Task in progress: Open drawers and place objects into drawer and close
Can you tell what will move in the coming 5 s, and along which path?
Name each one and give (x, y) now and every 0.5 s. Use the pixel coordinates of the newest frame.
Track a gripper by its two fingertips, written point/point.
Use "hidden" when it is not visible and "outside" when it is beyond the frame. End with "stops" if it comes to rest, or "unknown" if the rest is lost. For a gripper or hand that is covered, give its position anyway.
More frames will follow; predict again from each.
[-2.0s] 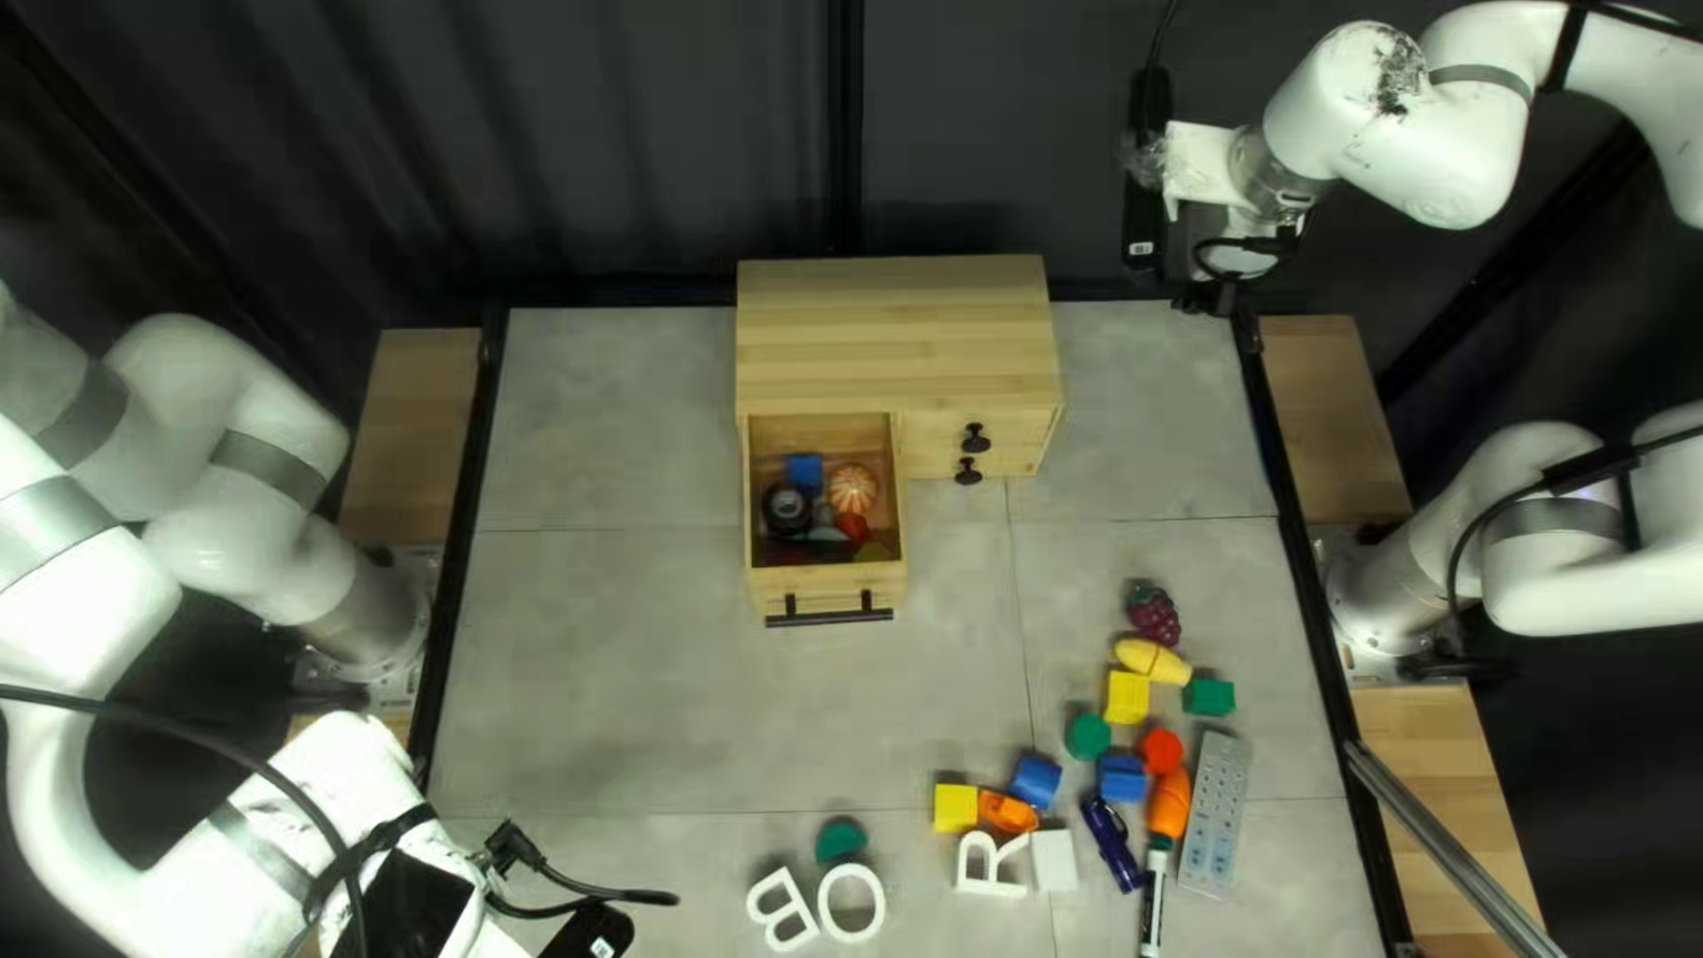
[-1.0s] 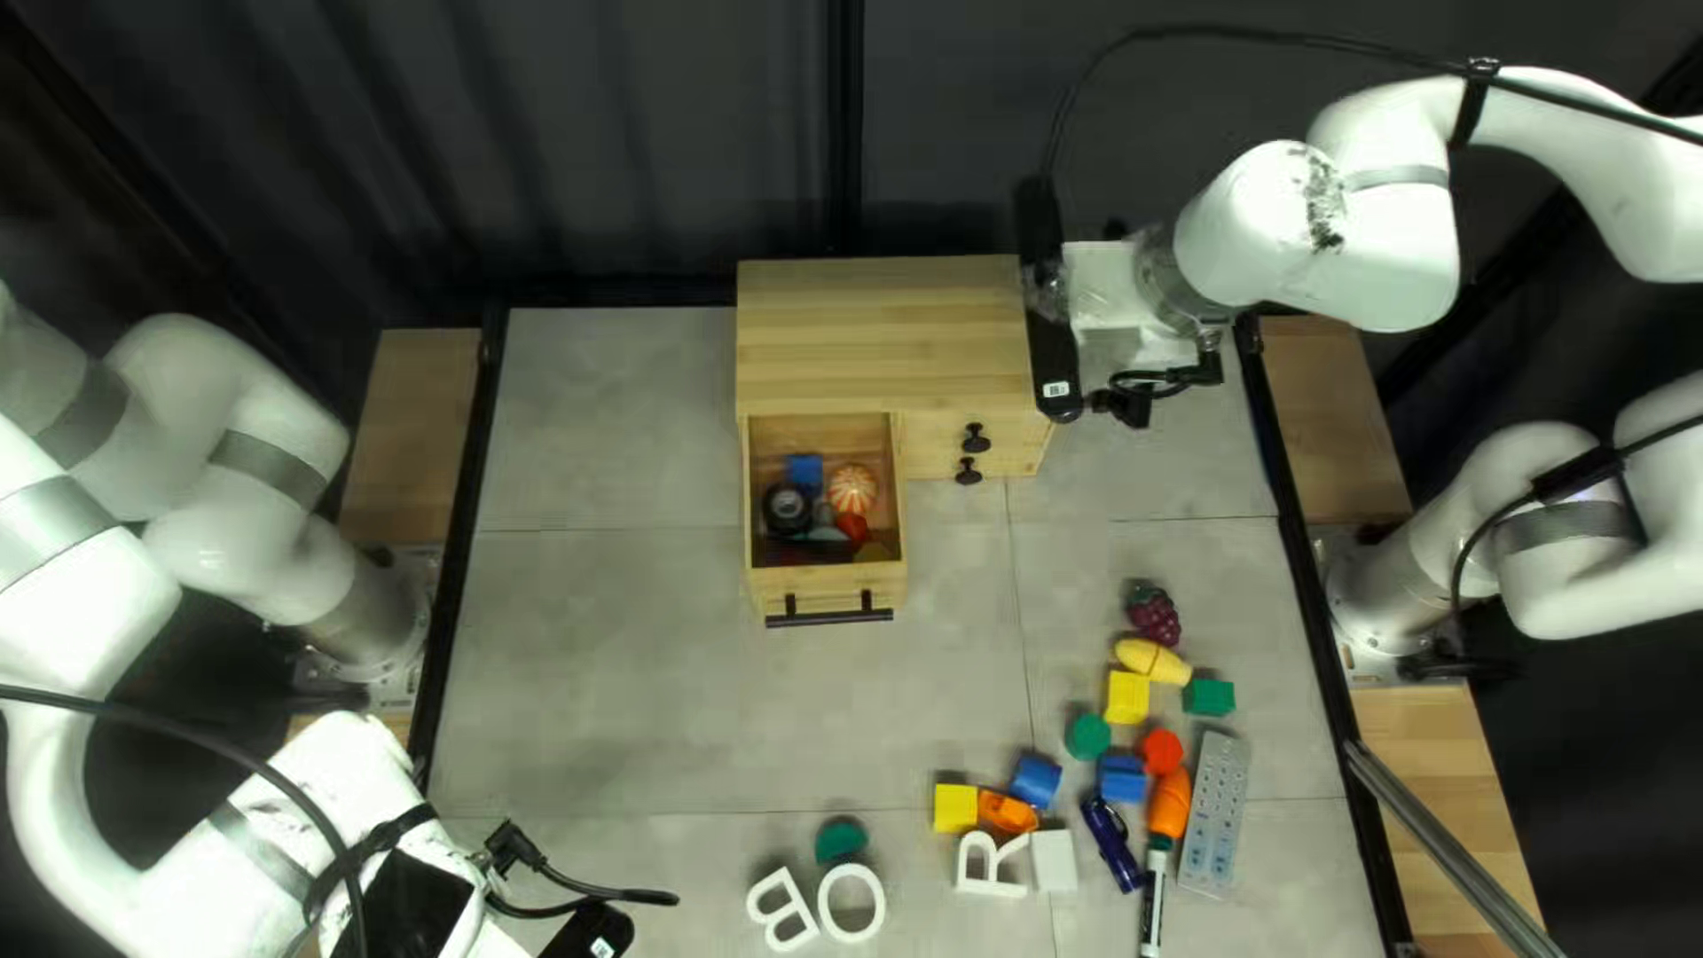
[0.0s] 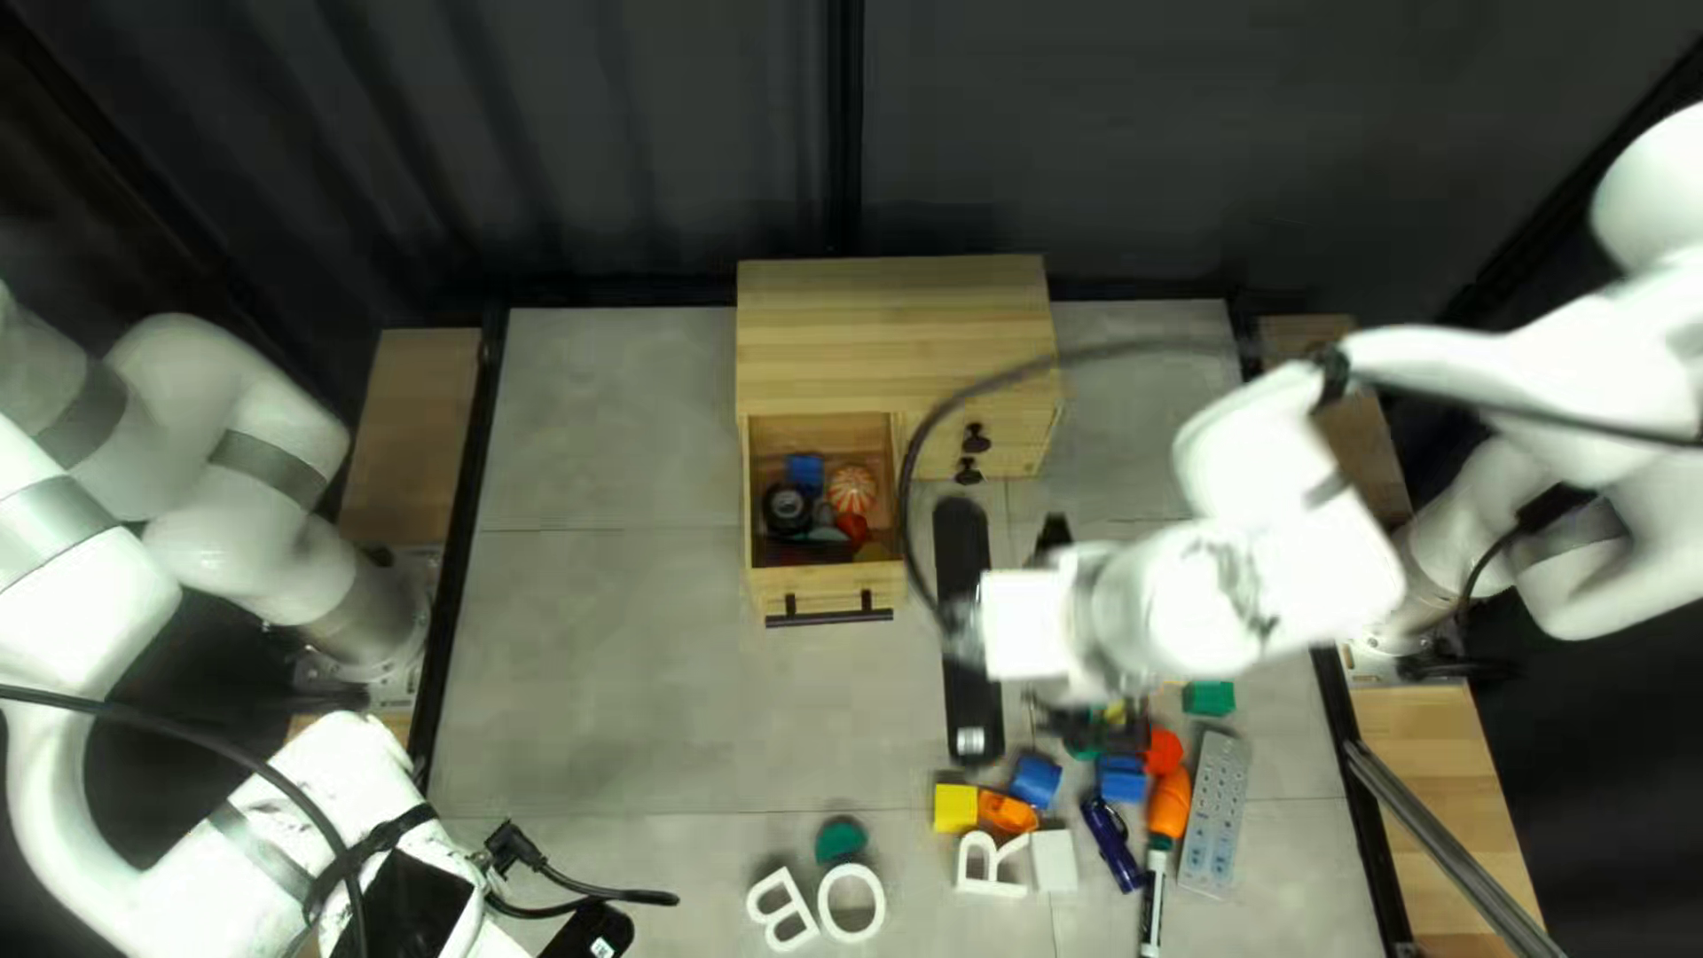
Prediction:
right gripper: (1040, 593)/(1048, 687) (1028, 673)/(1031, 769) (1015, 699)/(1006, 794) (999, 727)/(973, 820) (983, 751)/(944, 841) (978, 755)/(939, 845) (972, 766)/(942, 840) (952, 746)/(934, 791) (919, 645)/(898, 688) (887, 545)/(862, 585) (867, 491)/(829, 542)

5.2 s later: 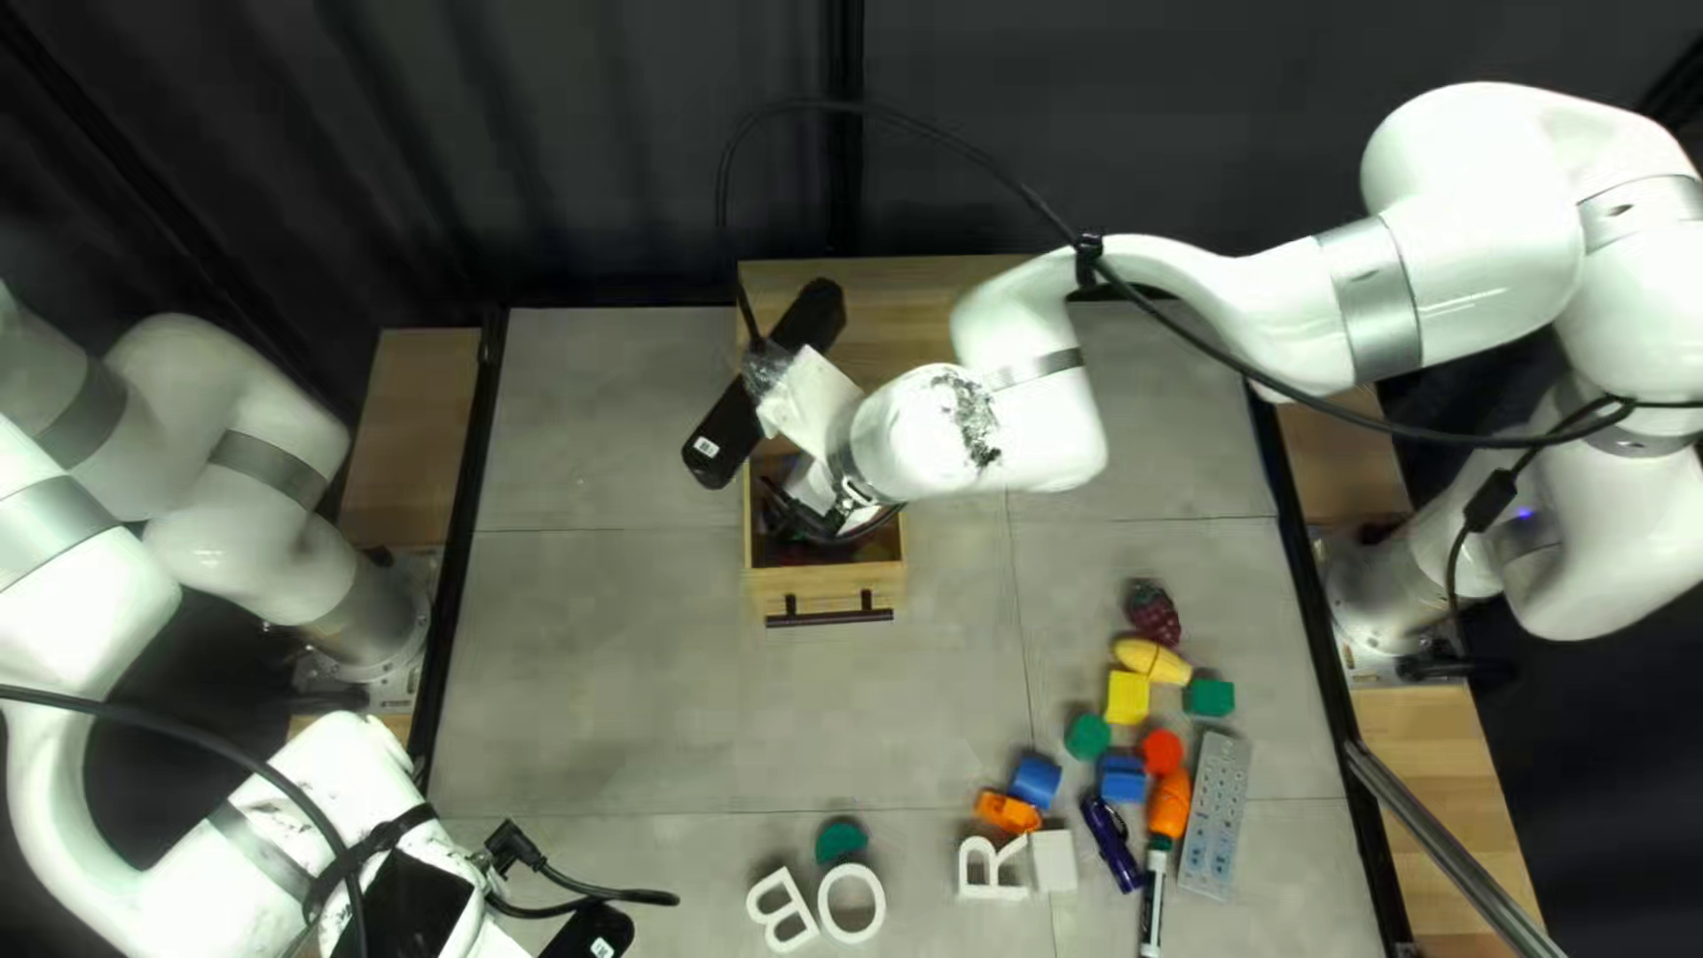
right gripper: (862, 484)/(817, 543) (1007, 538)/(957, 603) (1115, 569)/(1052, 630) (1142, 564)/(1065, 608) (1173, 585)/(1093, 629) (1179, 598)/(1099, 641) (1181, 599)/(1101, 641) (1185, 601)/(1106, 641) (1193, 591)/(1113, 629) (1189, 592)/(1111, 627) (1178, 599)/(1123, 624)

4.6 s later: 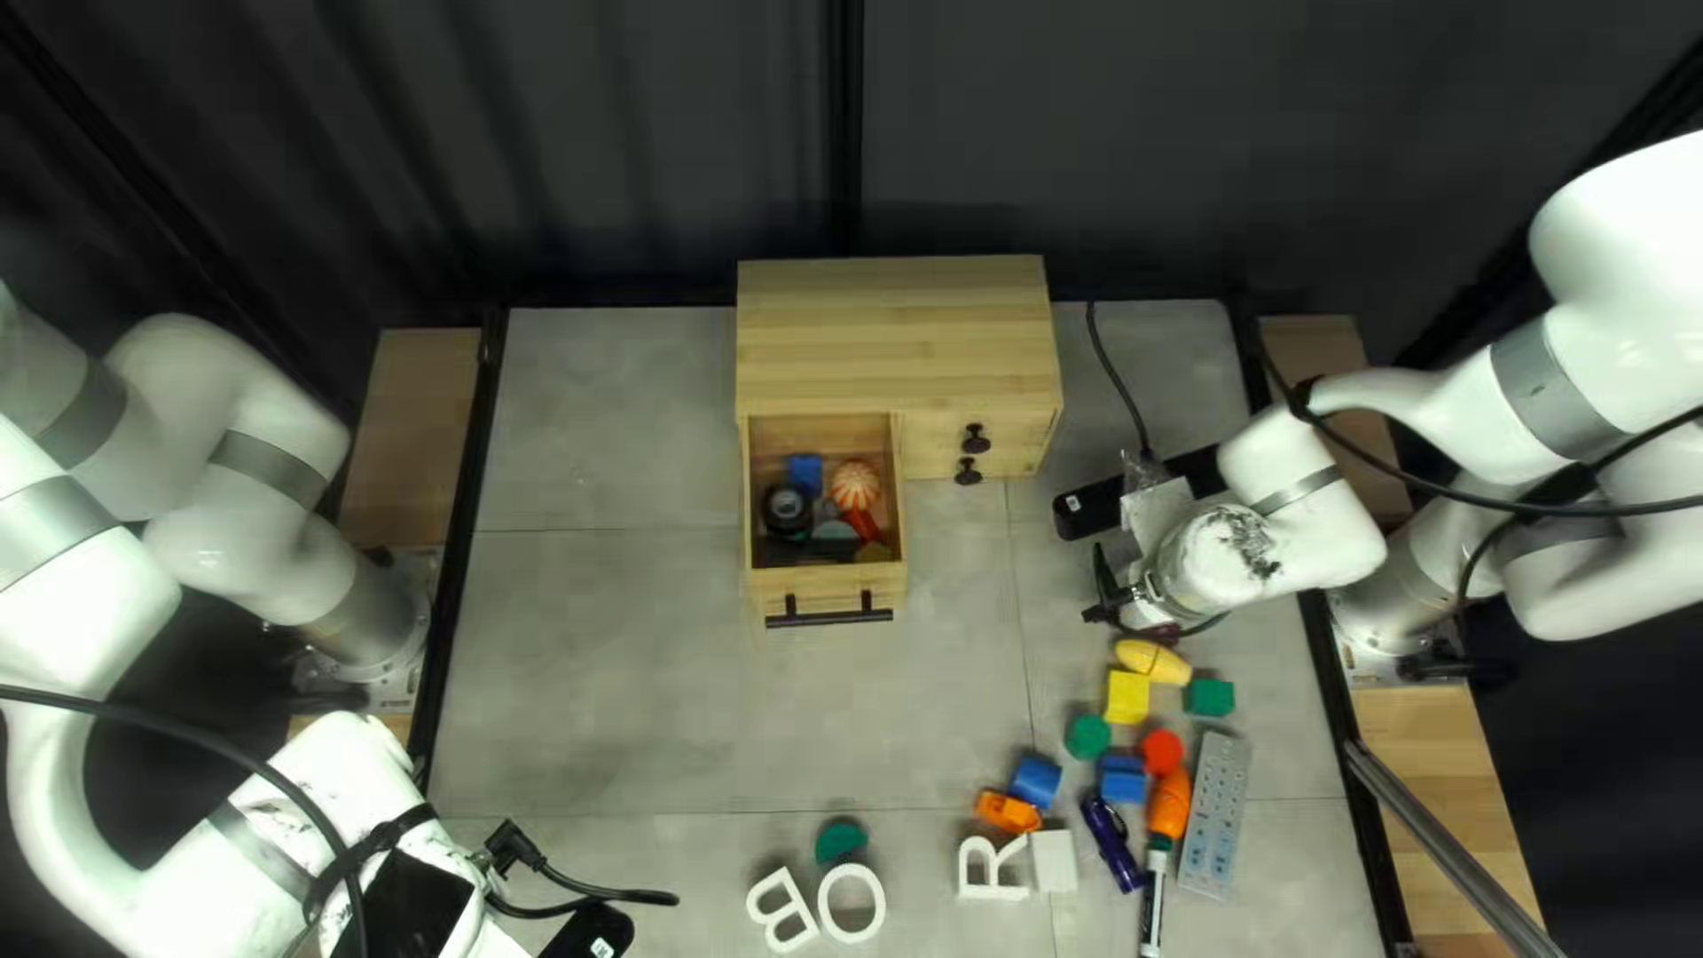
purple toy grapes: (1152, 612) (1152, 612) (1128, 564) (1017, 538) (906, 512) (841, 504) (836, 520) (831, 536) stops
right gripper: (1187, 593)/(1110, 628) (1174, 601)/(1128, 623) (1150, 551)/(1104, 575) (1040, 521)/(993, 548) (931, 491)/(882, 521) (930, 504)/(880, 544) (1066, 572)/(1017, 630) (1202, 641)/(1154, 716) (1219, 636)/(1175, 711) (1226, 645)/(1195, 724) (1221, 652)/(1195, 732)

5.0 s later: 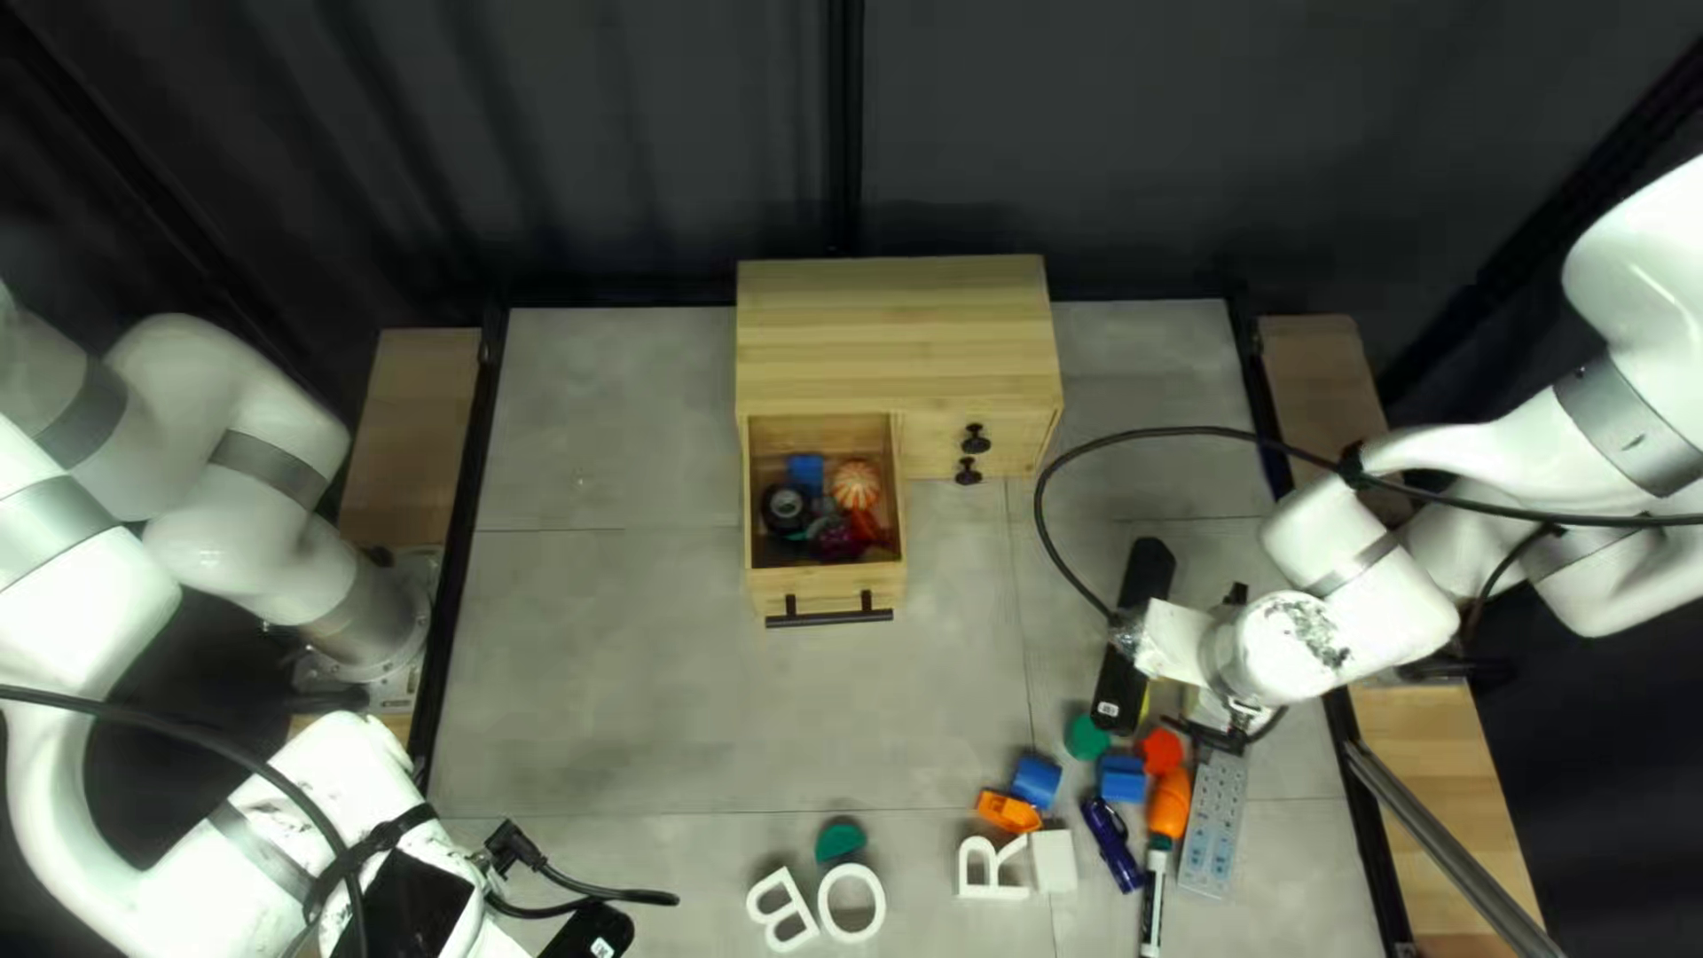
green angular block: hidden hidden hidden hidden hidden hidden (834, 496) (794, 522) stops
right gripper: (1221, 652)/(1195, 732) (1218, 656)/(1192, 731) (1217, 666)/(1200, 706) (1194, 627)/(1173, 670) (1077, 567)/(1049, 612) (959, 506)/(925, 553) (904, 478)/(861, 528) (1044, 549)/(989, 612) (1153, 606)/(1094, 671) (1182, 615)/(1110, 668) (1183, 620)/(1104, 661)

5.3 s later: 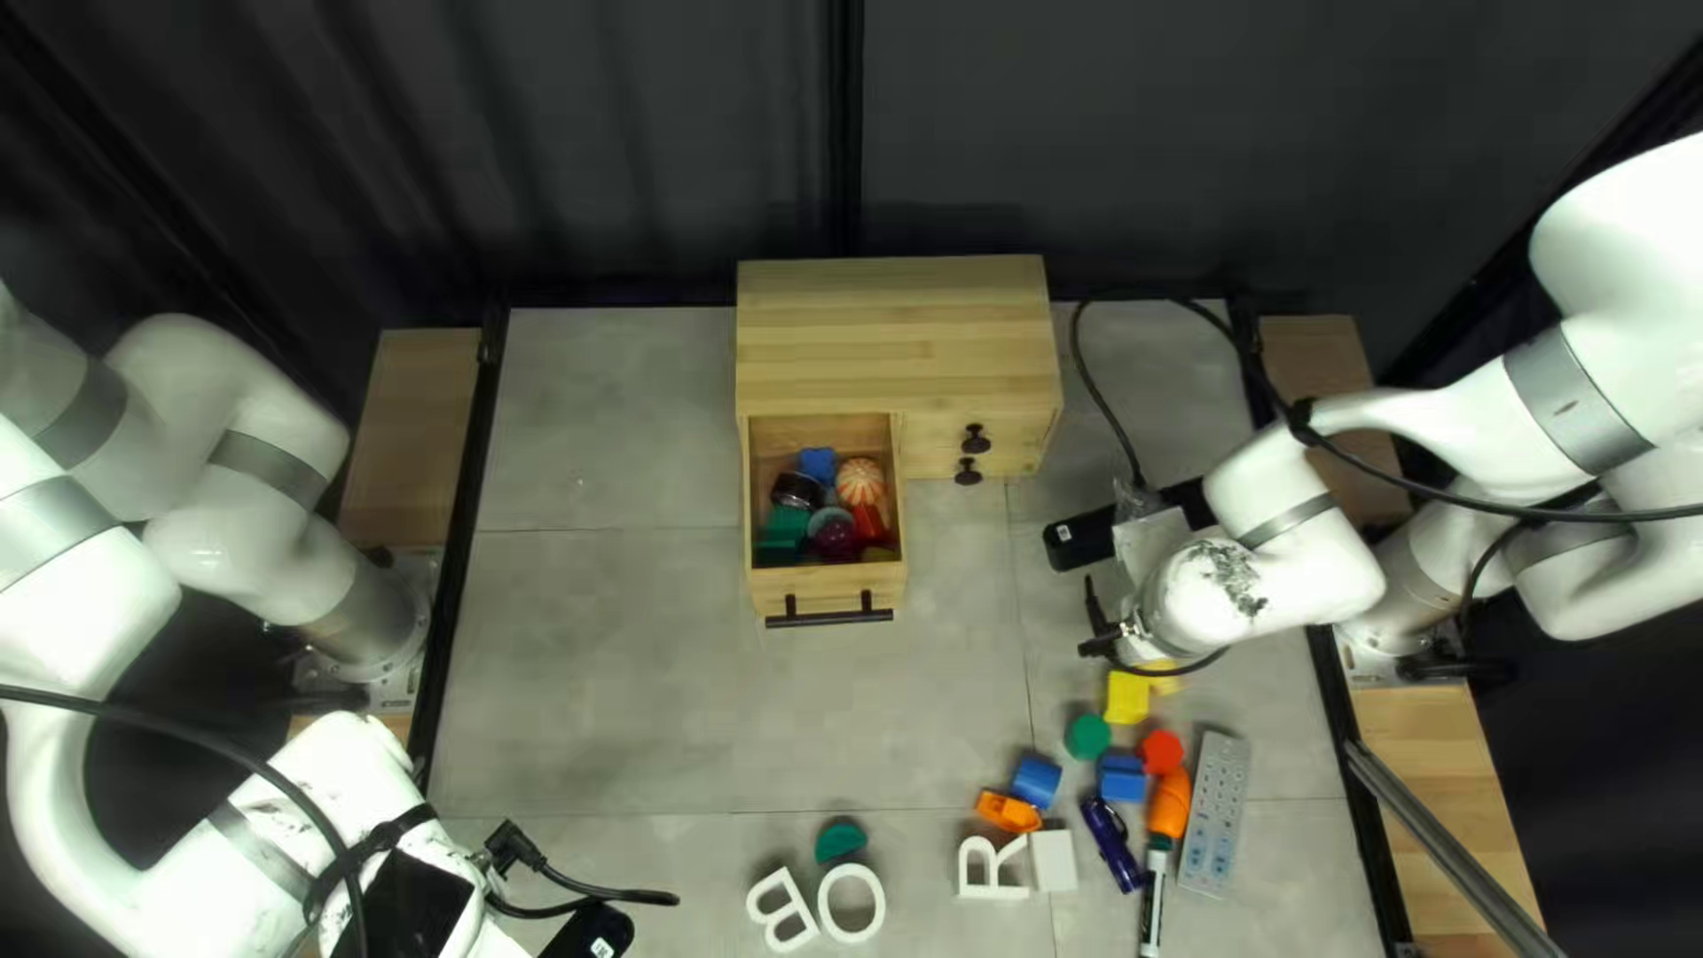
yellow toy corn: (1152, 657) (1152, 657) (1152, 657) (1157, 657) (1150, 632) (1135, 599) (982, 531) (871, 499) (821, 504) stops
right gripper: (1184, 625)/(1104, 663) (1189, 633)/(1110, 665) (1192, 636)/(1112, 665) (1179, 642)/(1132, 659) (1169, 617)/(1129, 632) (1154, 583)/(1114, 599) (999, 516)/(960, 534) (900, 476)/(852, 501) (969, 503)/(901, 543) (1118, 574)/(1044, 619) (1160, 627)/(1083, 664)

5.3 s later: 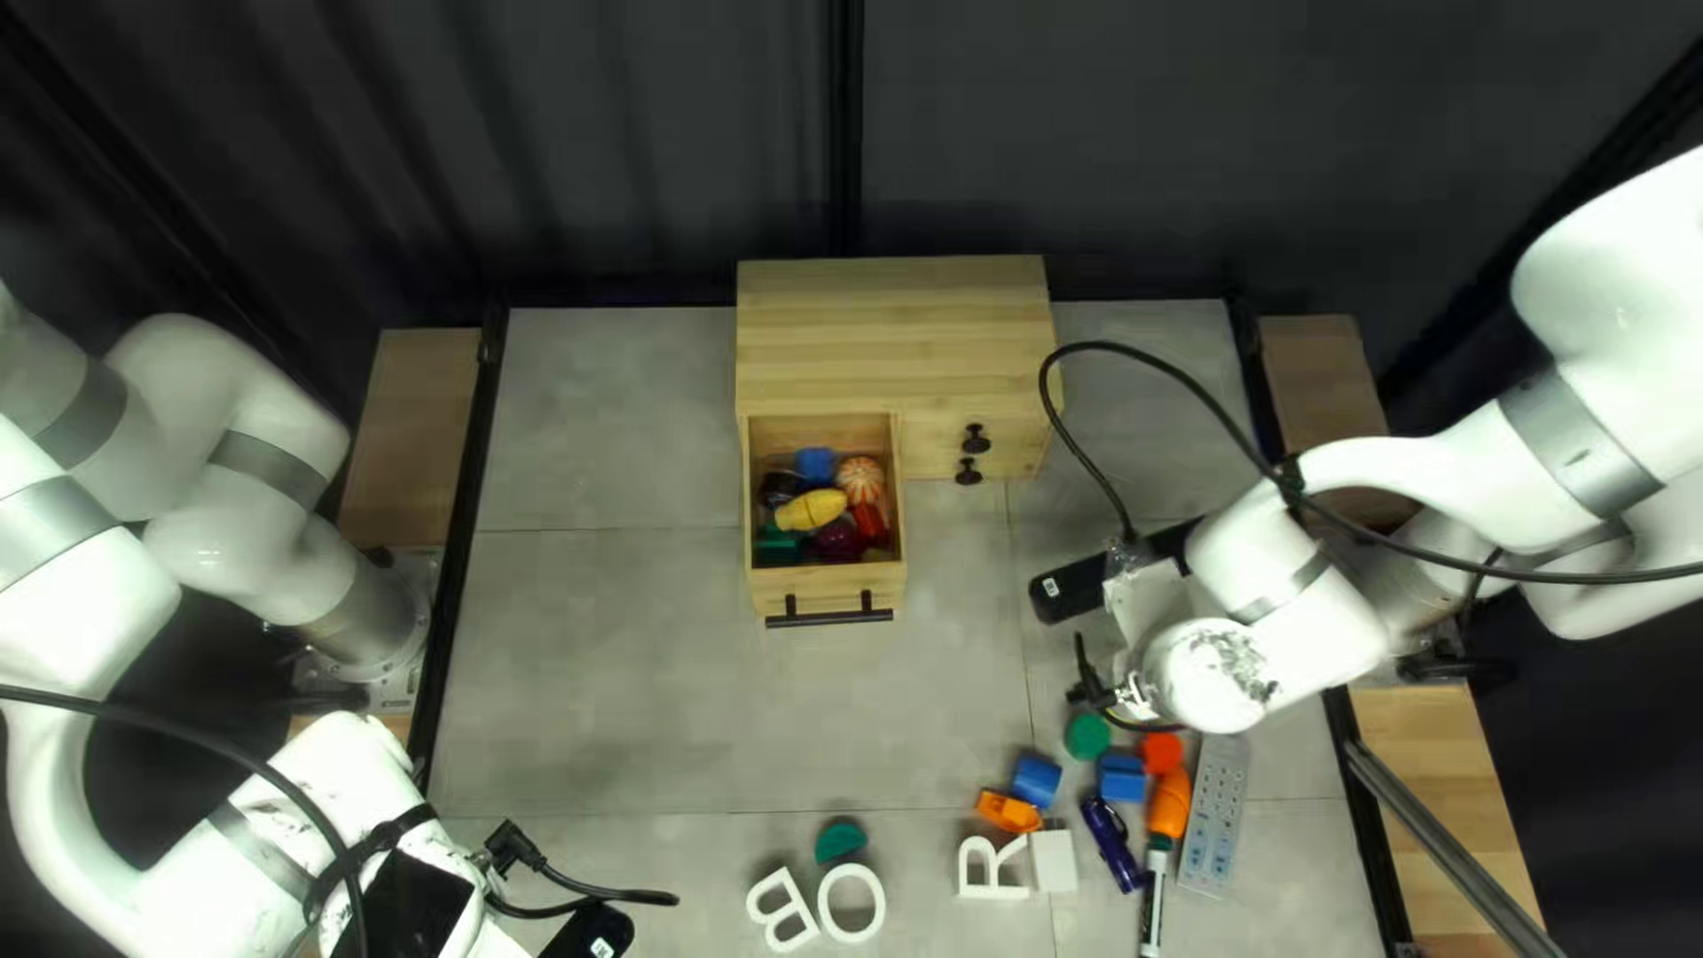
yellow cube: hidden (1126, 697) (1126, 697) (1126, 697) (1128, 690) (1115, 641) (996, 550) (901, 507) (870, 513) (869, 521) (868, 528)
right gripper: (1184, 657)/(1104, 689) (1168, 676)/(1088, 700) (1165, 685)/(1091, 702) (1150, 692)/(1104, 700) (1152, 685)/(1107, 692) (1139, 633)/(1094, 643) (1015, 533)/(977, 558) (915, 483)/(886, 522) (939, 521)/(910, 572) (1039, 592)/(1002, 651) (1139, 663)/(1093, 731)

